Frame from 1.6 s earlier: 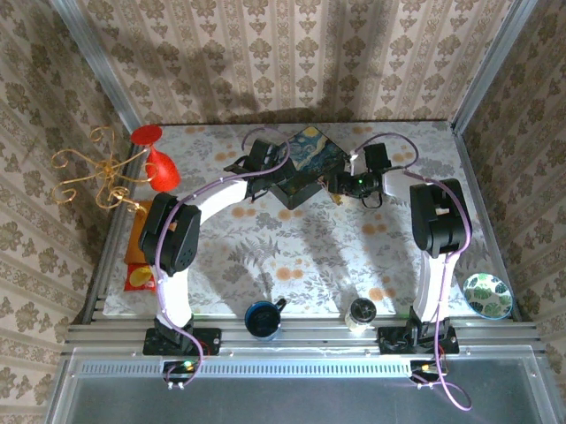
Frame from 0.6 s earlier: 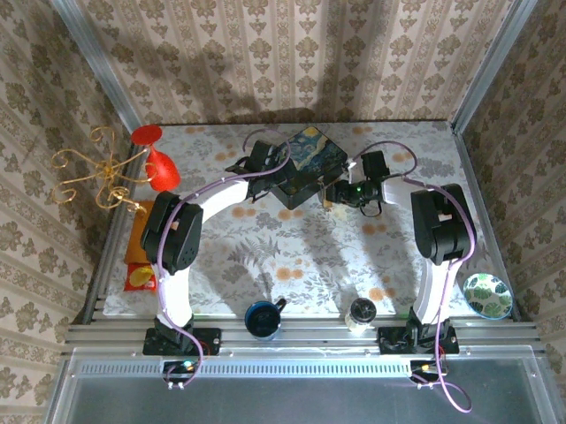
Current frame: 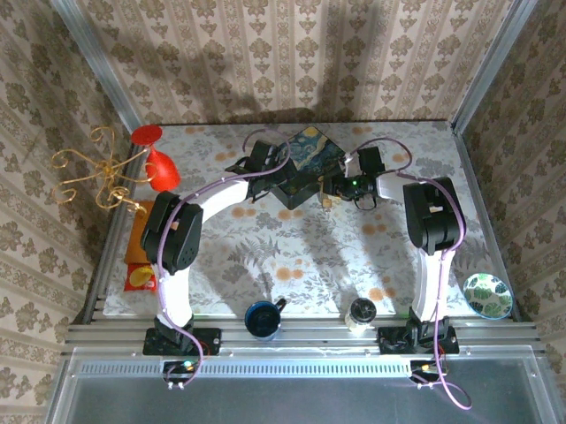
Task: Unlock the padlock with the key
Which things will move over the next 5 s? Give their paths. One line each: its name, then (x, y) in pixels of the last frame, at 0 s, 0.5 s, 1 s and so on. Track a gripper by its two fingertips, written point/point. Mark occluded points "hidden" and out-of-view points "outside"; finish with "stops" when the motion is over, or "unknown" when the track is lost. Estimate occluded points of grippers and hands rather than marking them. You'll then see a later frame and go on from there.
small brass padlock: (325, 196) (323, 196) (321, 195) (320, 194) (321, 193) (323, 192) (325, 190) (328, 188) (328, 187) stops
robot's left gripper: (264, 181)/(289, 169) (264, 181)/(289, 169) (264, 181)/(289, 169) (264, 182)/(289, 169) (265, 180)/(291, 169) (286, 157)/(311, 158) (278, 163)/(306, 170) stops
robot's right gripper: (322, 190)/(328, 192) (321, 187)/(324, 189) (321, 188)/(322, 188) (323, 186)/(323, 186) (328, 183)/(328, 183) (329, 183)/(330, 183) (330, 183)/(331, 183) (334, 180)/(334, 180) (334, 179)/(335, 179) (336, 177)/(337, 178) (338, 176)/(339, 176)

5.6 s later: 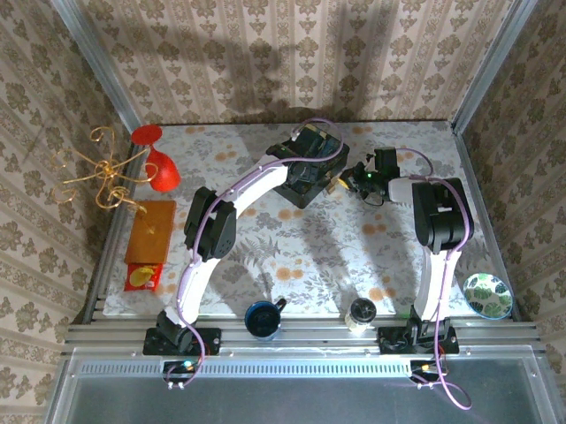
Starry Night painted box: (306, 165) (305, 166) (305, 171) (304, 171) (298, 170) (279, 169) (276, 168) (277, 167) (277, 167) (281, 165) (292, 161)
small brass padlock: (333, 184) (346, 192) (363, 205) (370, 210) (376, 214) (379, 215) (380, 215) (378, 214) stops
robot's left gripper: (277, 164)/(306, 171) (277, 165)/(305, 171) (278, 168)/(306, 178) (295, 177)/(323, 191) (279, 188)/(305, 203) (252, 186)/(278, 199) (255, 181)/(285, 191) (239, 192)/(270, 188) (240, 184)/(268, 176) (243, 176)/(270, 167) (254, 163)/(282, 161)
robot's right gripper: (340, 178)/(340, 178) (351, 183)/(352, 183) (369, 194)/(369, 195) (374, 200)/(374, 200) (381, 203)/(381, 203) (383, 205)/(383, 205) (383, 204)/(383, 205) (377, 204)/(378, 204) (372, 204)/(377, 205) (363, 198)/(378, 200) (352, 177)/(369, 182)

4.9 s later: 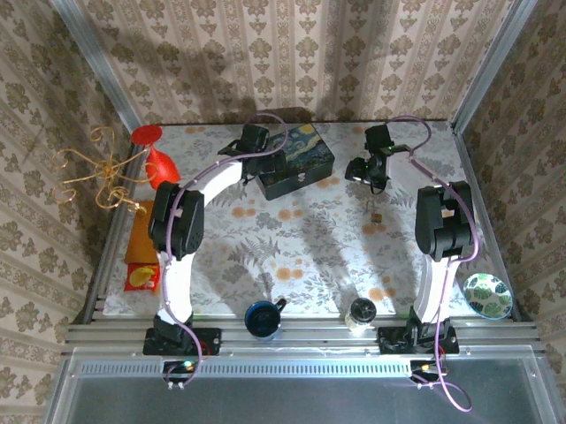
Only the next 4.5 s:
robot's left gripper: (252, 166)/(279, 162) (257, 160)/(285, 162) (242, 161)/(273, 163) (214, 195)/(246, 199) (174, 209)/(208, 210) (178, 206)/(209, 211) (180, 204)/(210, 208) (177, 196)/(206, 200) stops
robot's right gripper: (351, 176)/(368, 181) (359, 182)/(378, 188) (384, 191)/(413, 200) (400, 202)/(433, 211) (401, 205)/(434, 213) (399, 203)/(432, 210) (400, 196)/(432, 203) (392, 194)/(424, 198) (384, 202)/(414, 205) (373, 194)/(402, 191)

